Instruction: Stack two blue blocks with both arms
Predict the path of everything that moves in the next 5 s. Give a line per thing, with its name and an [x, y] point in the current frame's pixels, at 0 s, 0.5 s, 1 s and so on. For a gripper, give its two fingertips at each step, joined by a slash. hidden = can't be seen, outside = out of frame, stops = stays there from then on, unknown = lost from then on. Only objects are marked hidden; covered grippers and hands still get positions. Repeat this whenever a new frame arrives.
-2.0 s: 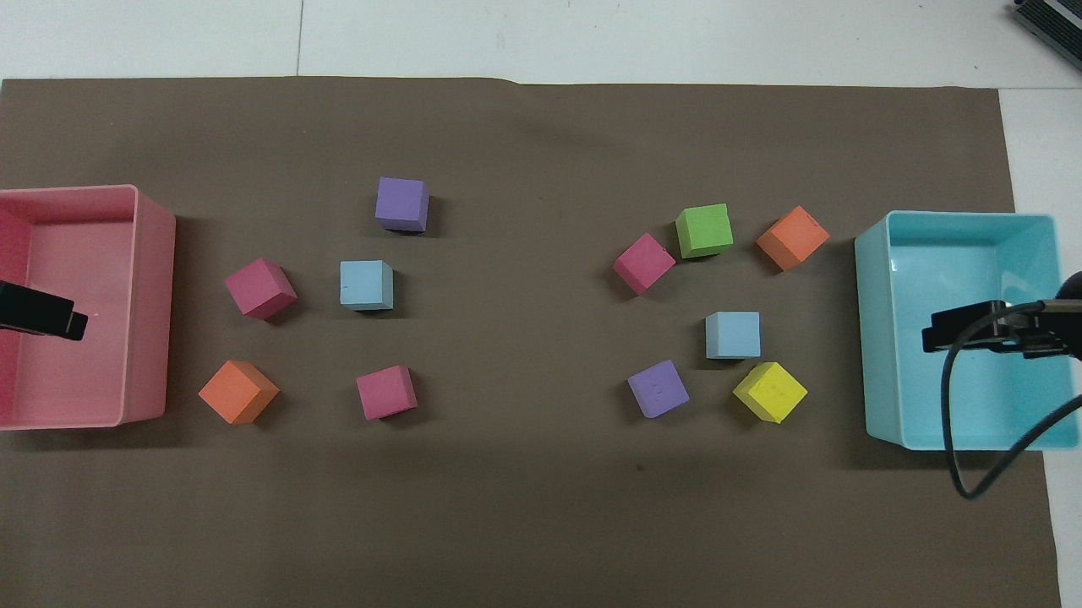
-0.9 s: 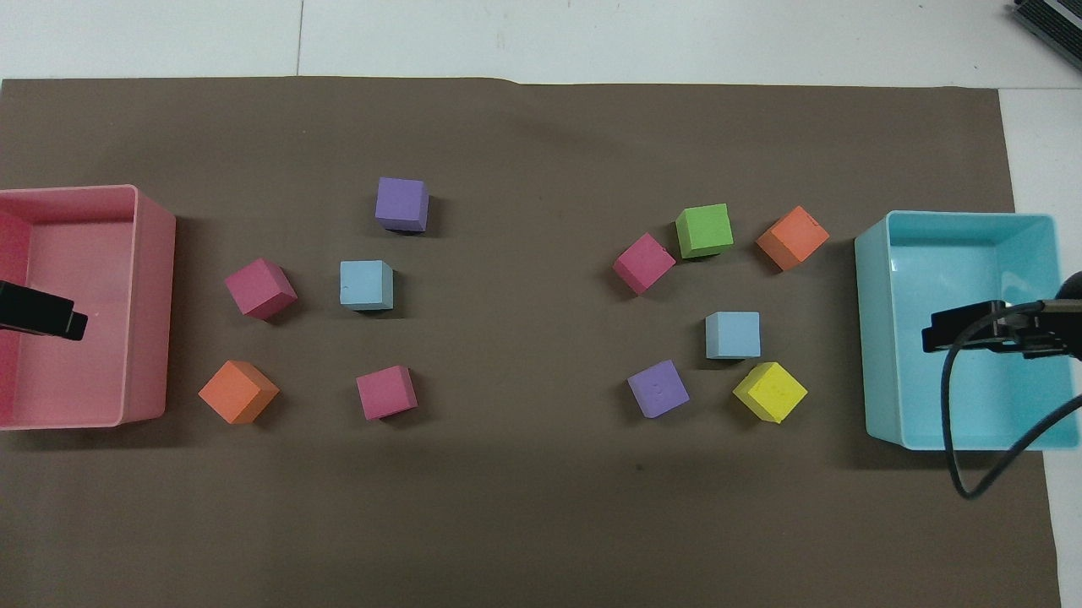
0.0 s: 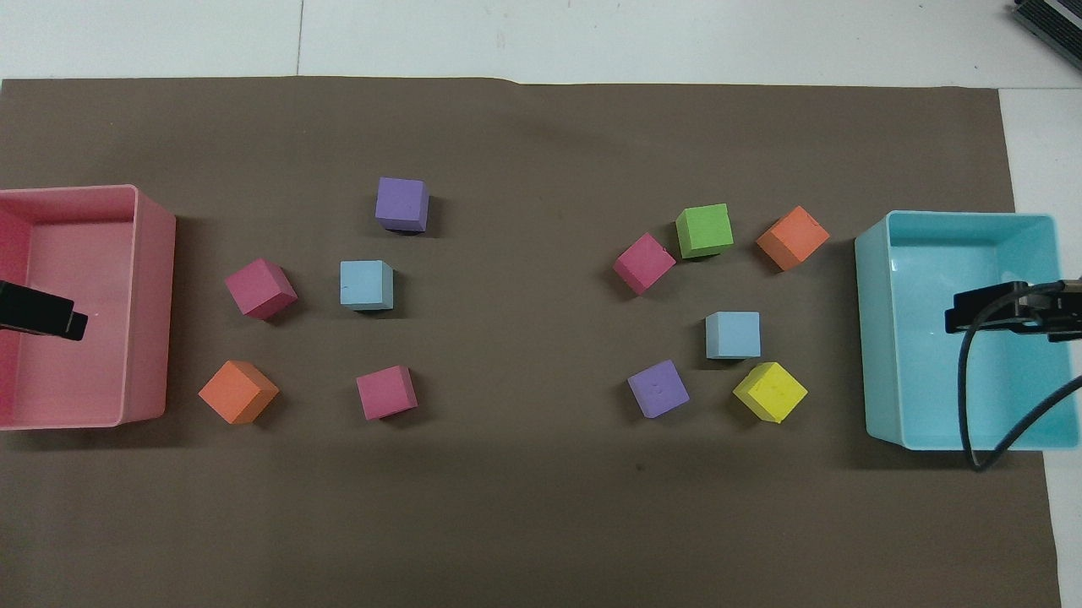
robot's right gripper: [1053, 328]/[956, 320] [1051, 326]/[955, 318] [1045, 327]/[949, 319] [1050, 321]/[951, 315] [1050, 321]/[951, 315] [1005, 310]/[913, 307] [880, 282]/[804, 286] [815, 303]/[751, 305] [770, 322]/[710, 324] [766, 333]/[707, 335] [766, 343]/[708, 345]

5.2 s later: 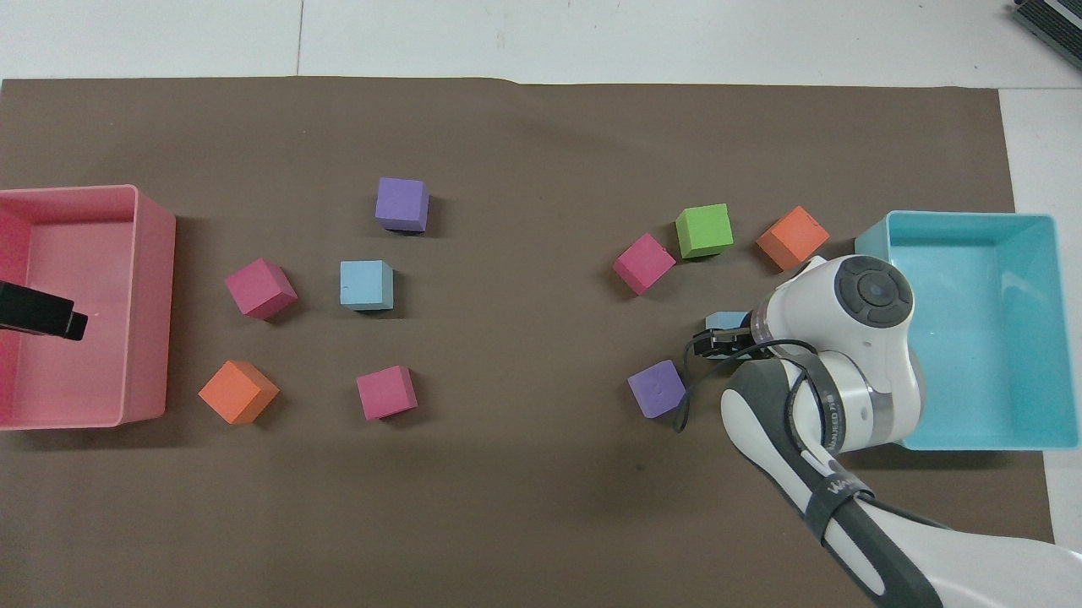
light blue block: [732, 334] [734, 331] [742, 311] [761, 297] [697, 290] [576, 301] hidden hidden hidden hidden hidden
robot's right gripper: [766, 344]/[709, 346] [756, 345]/[719, 345] [763, 321]/[726, 321] [791, 313]/[748, 313] [726, 307]/[682, 308] [603, 312]/[562, 309] [536, 320]/[497, 317] [536, 317]/[499, 316] [531, 326]/[495, 327] [540, 324]/[485, 327] [552, 297]/[490, 297]

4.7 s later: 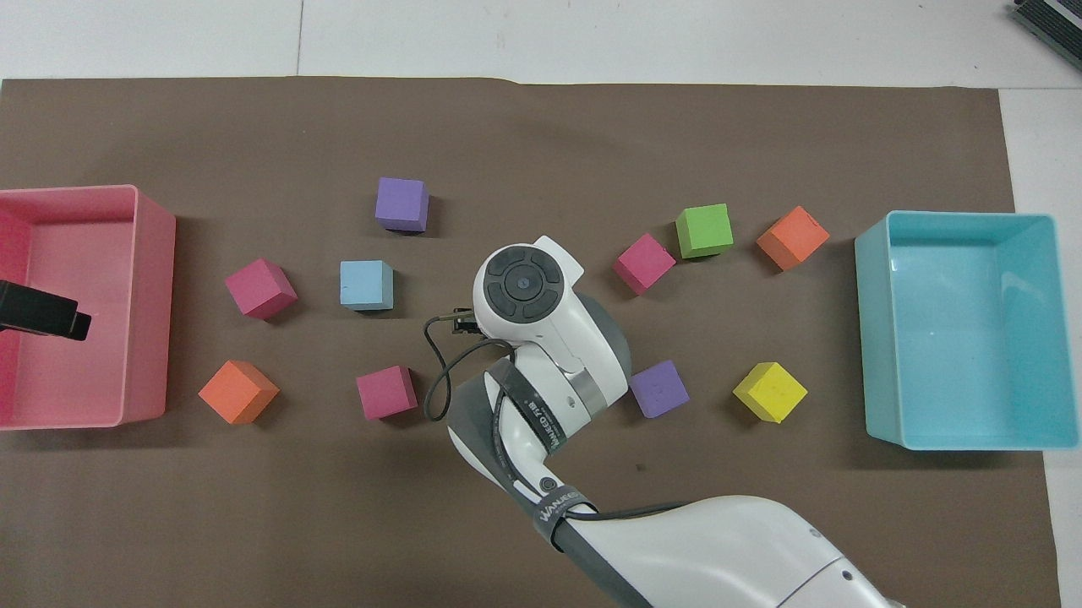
robot's left gripper: [69, 325]/outside [75, 325]/outside [83, 320]/outside [113, 289]/[8, 278] [211, 252]/[121, 245] [283, 256]/[206, 251] [347, 261]/[279, 260] [373, 259]/[310, 262] [383, 266]/[321, 269] [388, 276]/[328, 279] [398, 278]/[340, 283]
robot's right gripper: [541, 319]/[481, 322] [579, 278]/[515, 273] [610, 275]/[551, 267] [582, 294]/[569, 294] [574, 305]/[573, 305] [568, 314]/[567, 314] [563, 321]/[562, 320] [560, 323]/[560, 323] stops

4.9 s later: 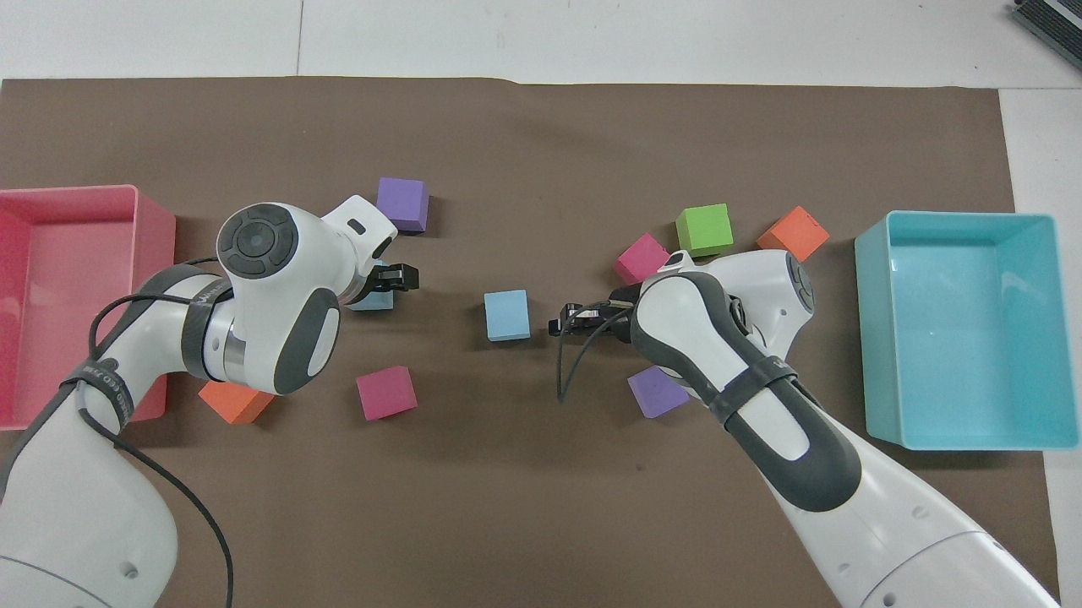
light blue block: [365, 285] [365, 285] [368, 284] [372, 280] [421, 286] [474, 298] [501, 306] [507, 311] stops
robot's left gripper: [398, 278]/[339, 282] [397, 278]/[338, 283] [386, 280]/[349, 283] [377, 277]/[339, 281] [439, 279]/[398, 287] [489, 287]/[449, 292] [524, 298]/[485, 300] [526, 301]/[486, 303] stops

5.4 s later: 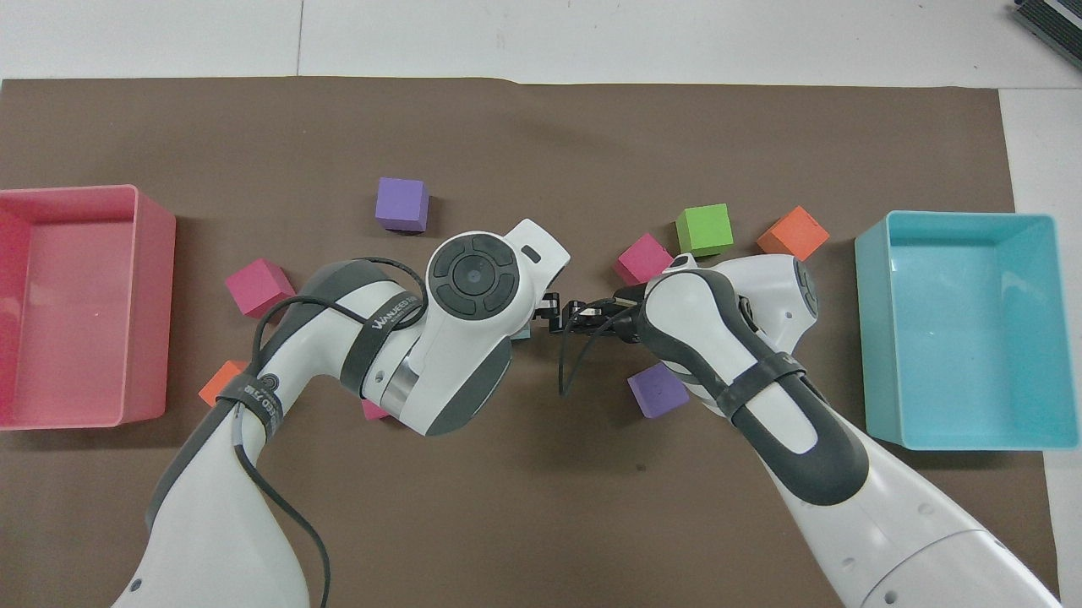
robot's left gripper: [523, 307]/[484, 309] [535, 306]/[471, 310] [522, 298]/[456, 303] [465, 288]/[391, 293] [329, 277]/[244, 274] [177, 281]/[78, 273] [97, 294]/outside [88, 309]/outside [82, 310]/outside [74, 306]/outside [57, 304]/outside
robot's right gripper: [555, 325]/[555, 325] [555, 325]/[555, 325] [555, 325]/[555, 325] [555, 325]/[555, 325] [558, 320]/[558, 320] [573, 313]/[571, 313] [634, 300]/[601, 298] [738, 282]/[678, 281] [841, 259]/[769, 251] [958, 271]/[876, 260] [1023, 283]/[931, 271]

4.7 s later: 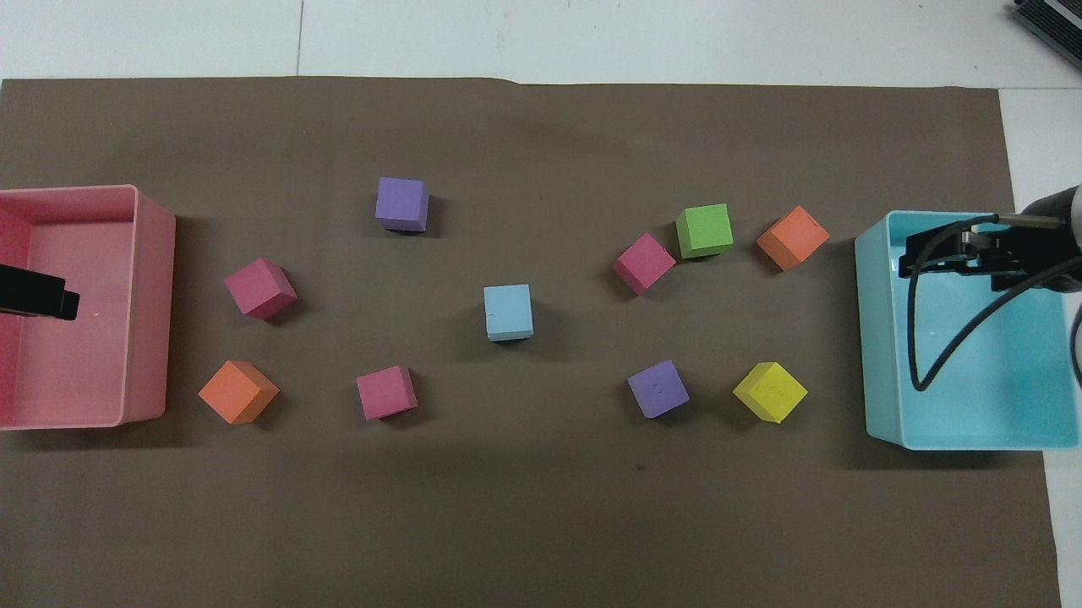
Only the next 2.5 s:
robot's right gripper: [994, 278]/[907, 266] [1037, 300]/[943, 287] [1062, 337]/[963, 324] [1075, 325]/[972, 318] stops

